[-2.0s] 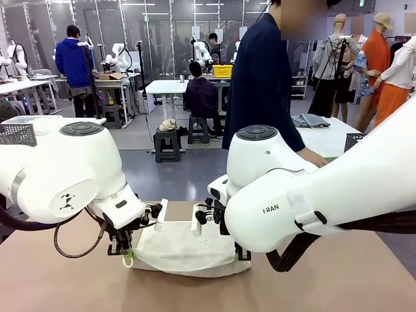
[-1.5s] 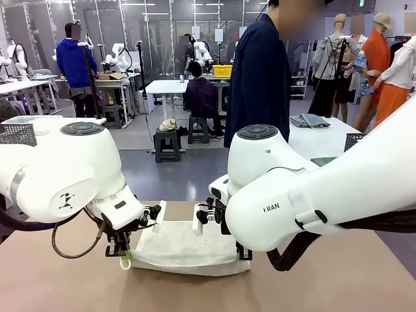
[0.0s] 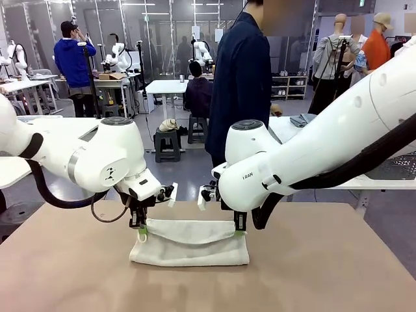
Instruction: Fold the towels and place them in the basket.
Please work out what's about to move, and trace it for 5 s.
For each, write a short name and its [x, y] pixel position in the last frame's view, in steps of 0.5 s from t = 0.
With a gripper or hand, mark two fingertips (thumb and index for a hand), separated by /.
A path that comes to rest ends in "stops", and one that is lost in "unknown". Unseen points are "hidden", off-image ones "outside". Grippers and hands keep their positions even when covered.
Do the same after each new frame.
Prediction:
light blue towel: [314, 121] [314, 121] [313, 121] [310, 111] [286, 130] [295, 127] hidden hidden hidden hidden hidden
hand on the left: outside outside outside [277, 141]/[275, 146] [293, 119]/[290, 126] [307, 104]/[306, 111] outside outside outside outside outside
hand on the right: [279, 110]/[281, 115] [296, 109]/[301, 110] [300, 112]/[304, 114] [307, 95]/[312, 92] [287, 111]/[291, 113] outside outside outside outside outside outside
robot's left gripper: [143, 234]/[144, 232] [143, 224]/[144, 223] [144, 227]/[144, 225] [143, 231]/[144, 224] [142, 229]/[145, 212] [154, 213]/[156, 195] [136, 190]/[139, 174] [113, 185]/[120, 171] [84, 179]/[92, 166] [85, 184]/[94, 172] [83, 183]/[92, 171]
robot's right gripper: [238, 234]/[238, 235] [240, 225]/[240, 226] [239, 224]/[239, 225] [238, 221]/[237, 227] [237, 212]/[235, 228] [237, 197]/[234, 212] [275, 178]/[262, 191] [291, 189]/[274, 201] [292, 188]/[276, 200] [293, 190]/[274, 200] [288, 217]/[265, 220]

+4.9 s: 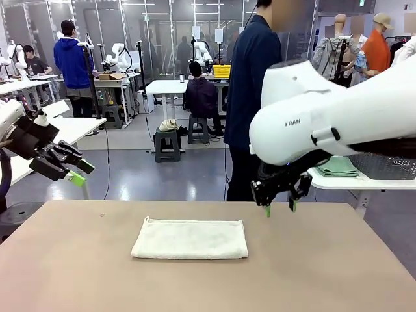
hand on the left: outside outside outside [335, 128]/[337, 135] [334, 135]/[334, 141] [330, 138]/[330, 146] [325, 138]/[325, 146] [319, 139]/[318, 147] [312, 141]/[308, 148] [307, 141]/[302, 148] [304, 140]/[301, 147]
robot's right gripper: [292, 209]/[268, 213] [272, 236]/[249, 236] [266, 240]/[244, 238] [266, 238]/[244, 236] [257, 244]/[237, 241] [255, 244]/[235, 241] [253, 241]/[234, 238] [249, 241]/[235, 239] [247, 243]/[236, 241] [246, 243]/[239, 242] [243, 243]/[242, 243]

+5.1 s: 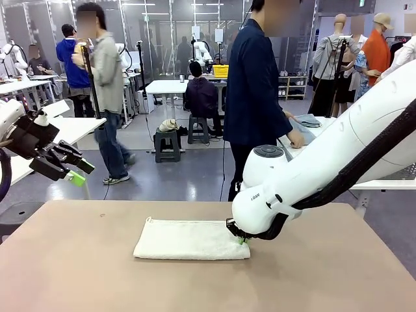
white towel: [192, 240] [196, 240] [200, 239] [192, 239] [182, 239] [175, 239] [172, 242] stops
light blue towel: [306, 133] [305, 126] [306, 130] hidden hidden hidden hidden hidden hidden hidden [330, 152]
hand on the left: [304, 140]/[301, 146] [300, 138]/[297, 145] outside outside outside outside outside outside outside outside [326, 153]/[323, 158]
hand on the right: [292, 118]/[300, 122] [301, 112]/[309, 112] [302, 125]/[309, 127] [295, 125]/[301, 126] outside outside outside outside outside outside outside
robot's right gripper: [243, 243]/[242, 243] [247, 241]/[245, 241] [251, 229]/[249, 228] [226, 217]/[225, 217] [189, 215]/[188, 215] [162, 226]/[160, 225] [160, 233]/[151, 231] [166, 226]/[149, 222] [202, 209]/[182, 206] [212, 206]/[192, 203] [211, 206]/[191, 204]

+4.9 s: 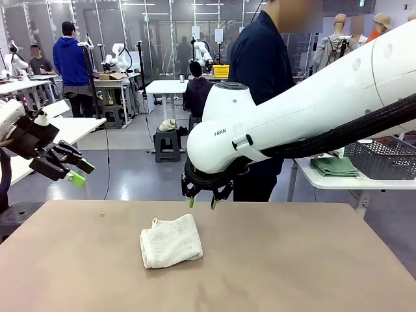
light blue towel: [329, 151] [332, 156] [336, 160] stops
hand on the left: [324, 152]/[322, 157] [331, 158]/[328, 163] [338, 164]/[334, 170] [342, 169]/[337, 174] [342, 170]/[337, 175] outside outside outside outside outside outside
robot's right gripper: [211, 206]/[191, 204] [211, 206]/[191, 204] [212, 208]/[192, 206] [216, 238]/[197, 236] [206, 247]/[186, 243] [199, 244]/[181, 240] [198, 240]/[180, 237] [197, 241]/[183, 240] [192, 240]/[188, 240] stops

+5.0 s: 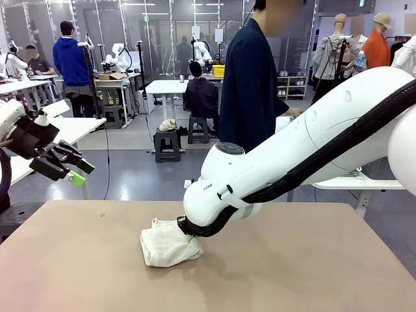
white towel: [171, 242] [186, 235] [215, 227] [264, 220] [301, 218] [320, 218] stops
light blue towel: [304, 121] [303, 117] [302, 111] [295, 107] [261, 121] [223, 136] [206, 150] [209, 158] [214, 163] [201, 177] [186, 184]
hand on the left: outside outside [268, 143]/[265, 149] [266, 141]/[261, 148] [251, 136]/[247, 142] [221, 124]/[217, 132] [205, 120]/[202, 128] [203, 124]/[200, 132] [199, 130]/[196, 137] [178, 147]/[175, 153] [154, 157]/[150, 162]
hand on the right: [297, 116]/[304, 115] [295, 114]/[302, 112] [295, 103]/[301, 100] [291, 85]/[296, 83] [263, 96]/[265, 100] [225, 109]/[228, 114] [208, 119]/[211, 123] [220, 128]/[223, 134] [241, 141]/[241, 147] [229, 155]/[228, 161] [215, 159]/[213, 166]
robot's right gripper: [191, 240]/[190, 240] [193, 236]/[191, 236] [232, 223]/[231, 223] [287, 217]/[285, 217] [325, 219]/[323, 219] [345, 221]/[337, 220] [355, 215]/[333, 214] [384, 174]/[357, 172] outside/[403, 137] outside/[410, 133] outside/[411, 134]

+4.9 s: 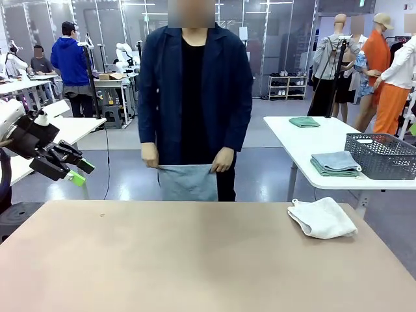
light blue towel: [187, 190] [180, 160] [186, 222] [184, 262] [186, 258] stops
hand on the left: [158, 163]/[155, 168] [140, 131]/[133, 137] [138, 150]/[130, 156] [145, 213]/[143, 223] [146, 207]/[147, 216] [153, 191]/[155, 200] [165, 197]/[163, 204] [186, 198]/[182, 204] [224, 182]/[219, 188] [270, 170]/[266, 176] [283, 176]/[277, 181]
hand on the right: [213, 166]/[212, 172] [220, 133]/[218, 140] [237, 161]/[244, 170] [229, 227]/[235, 234] [233, 209]/[240, 221] [246, 183]/[250, 191] [241, 170]/[241, 176] [244, 161]/[244, 168] [248, 155]/[249, 162] outside outside
robot's left gripper: [83, 183]/[92, 171] [83, 183]/[92, 171] [83, 183]/[92, 171] [83, 183]/[92, 171] [83, 183]/[92, 171] [83, 183]/[92, 171] [91, 184]/[100, 170] [115, 206]/[125, 187] [114, 240]/[122, 213] [110, 250]/[116, 220] [110, 250]/[116, 220]
robot's right gripper: outside/[411, 134] outside/[411, 134] outside/[411, 134] outside/[411, 134] outside/[411, 134] outside/[411, 134] outside/[389, 132] [339, 150]/[318, 166] [299, 197]/[293, 225] [305, 222]/[309, 252] [305, 222]/[309, 252]

